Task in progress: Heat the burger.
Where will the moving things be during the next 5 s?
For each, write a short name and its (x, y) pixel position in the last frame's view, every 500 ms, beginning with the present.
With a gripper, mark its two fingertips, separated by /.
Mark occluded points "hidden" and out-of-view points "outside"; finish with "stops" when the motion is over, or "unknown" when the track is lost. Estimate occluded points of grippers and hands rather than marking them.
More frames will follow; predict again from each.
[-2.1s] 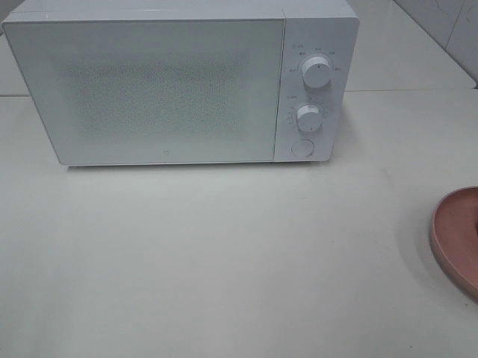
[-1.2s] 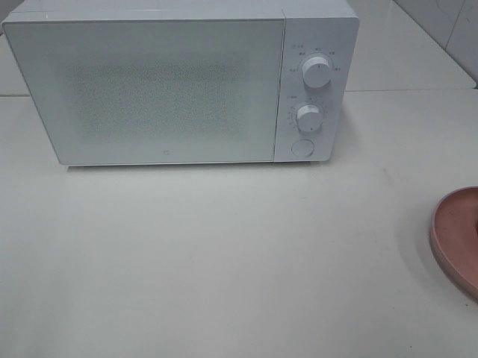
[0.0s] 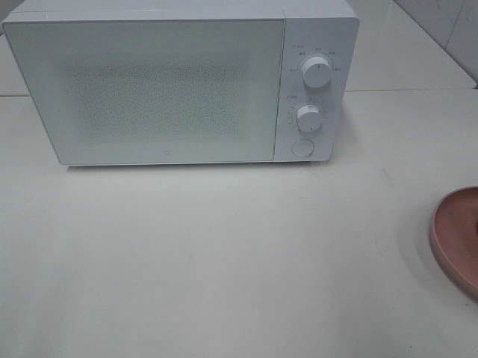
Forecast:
black robot gripper: outside (469, 84)/(477, 76) (456, 95)/(468, 91) (413, 119)/(429, 118) (358, 145)/(373, 148) (319, 154)/(333, 157) (314, 160)/(324, 165) (321, 170)/(326, 179) (326, 172)/(329, 183) (314, 179)/(317, 190) (310, 167)/(312, 177)

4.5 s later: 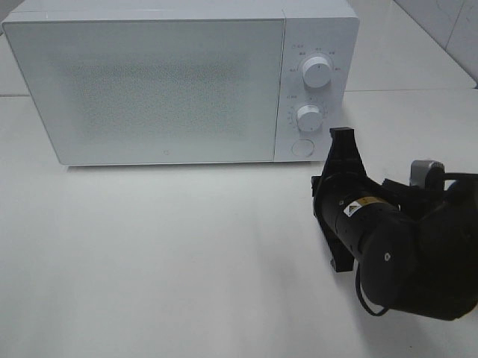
white microwave door: (153, 92) (153, 92) (153, 92) (153, 92) (153, 92) (153, 92) (144, 113) (106, 154) (64, 178) (58, 181) (58, 181)
black robot gripper: (314, 179)/(317, 190) (310, 167)/(312, 177) (306, 155)/(307, 164) (304, 148)/(304, 156) (303, 146)/(303, 153) (301, 145)/(302, 152) (299, 146)/(300, 154) (299, 146)/(300, 154) (301, 150)/(302, 158) (299, 166)/(301, 175) (290, 204)/(305, 209)

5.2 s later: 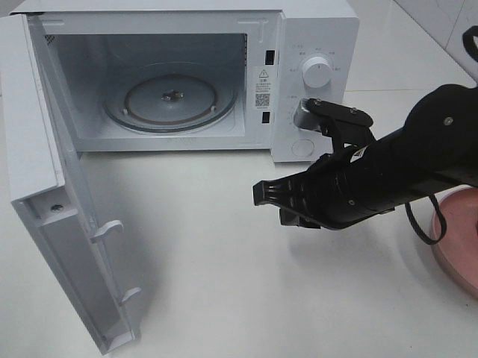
black robot gripper: (288, 222)/(309, 225) (331, 255)/(363, 248) (387, 247)/(423, 236) (434, 231)/(472, 220) (432, 240)/(464, 229) (419, 255)/(470, 239) (413, 267)/(470, 251) (412, 273)/(465, 258) (429, 272)/(457, 262) (443, 273)/(456, 264) (455, 270)/(466, 261)

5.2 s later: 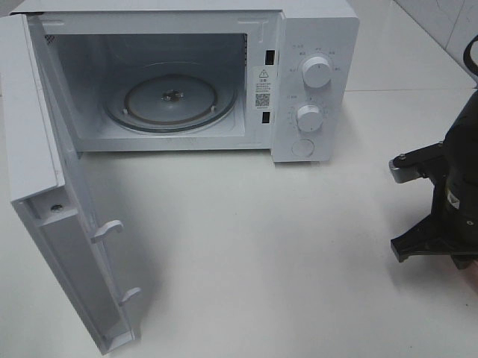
pink plate: (477, 234) hidden hidden (477, 239) (463, 237) (420, 230) (357, 215) (323, 203) (289, 192) (265, 198) (244, 184)
burger: hidden hidden hidden hidden (468, 200) (413, 194) (332, 175) (294, 169) (257, 164) (232, 171) (212, 156)
black robot gripper: (462, 267)/(472, 257) (477, 251)/(477, 243) (477, 270)/(477, 261) (463, 271)/(471, 260) (435, 272)/(442, 259) (409, 271)/(415, 257) (367, 257)/(370, 242) (345, 245)/(346, 231) (322, 234)/(322, 219) (302, 237)/(302, 223) (281, 219)/(282, 206)

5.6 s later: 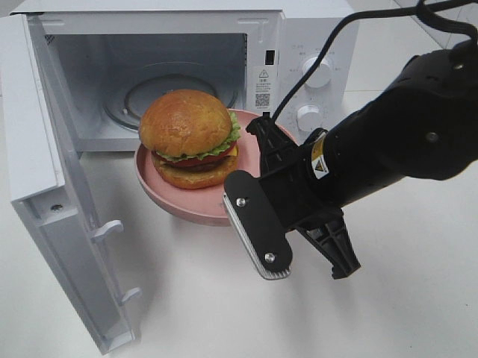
pink plate: (218, 167) (201, 150) (185, 135) (174, 122) (171, 110) (172, 101) (171, 94) (172, 89) (170, 89) (166, 93) (167, 94)
burger: (189, 139) (176, 122) (163, 107) (154, 95) (150, 85) (149, 76) (149, 71) (152, 67) (153, 67) (152, 70) (152, 71)
black robot gripper: (256, 198)/(257, 185) (234, 178)/(235, 166) (213, 160)/(214, 148) (196, 147)/(197, 136) (187, 136)/(187, 125) (182, 126)/(182, 115) (178, 119)/(179, 109) (177, 115)/(178, 105) (174, 115)/(174, 104) (170, 122)/(169, 101) (177, 132)/(176, 87)

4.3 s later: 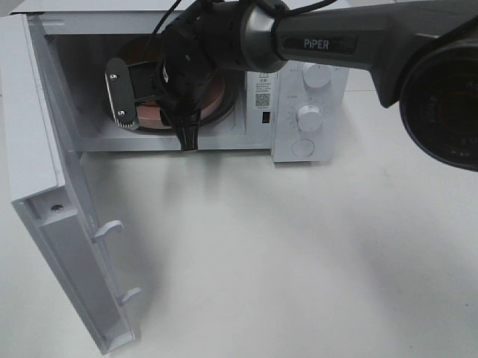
black robot gripper: (169, 119)/(169, 107) (171, 128)/(170, 93) (187, 139)/(186, 78) (209, 149)/(214, 77) (229, 157)/(246, 88) (278, 172)/(306, 102) (358, 199)/(395, 126) outside outside outside outside

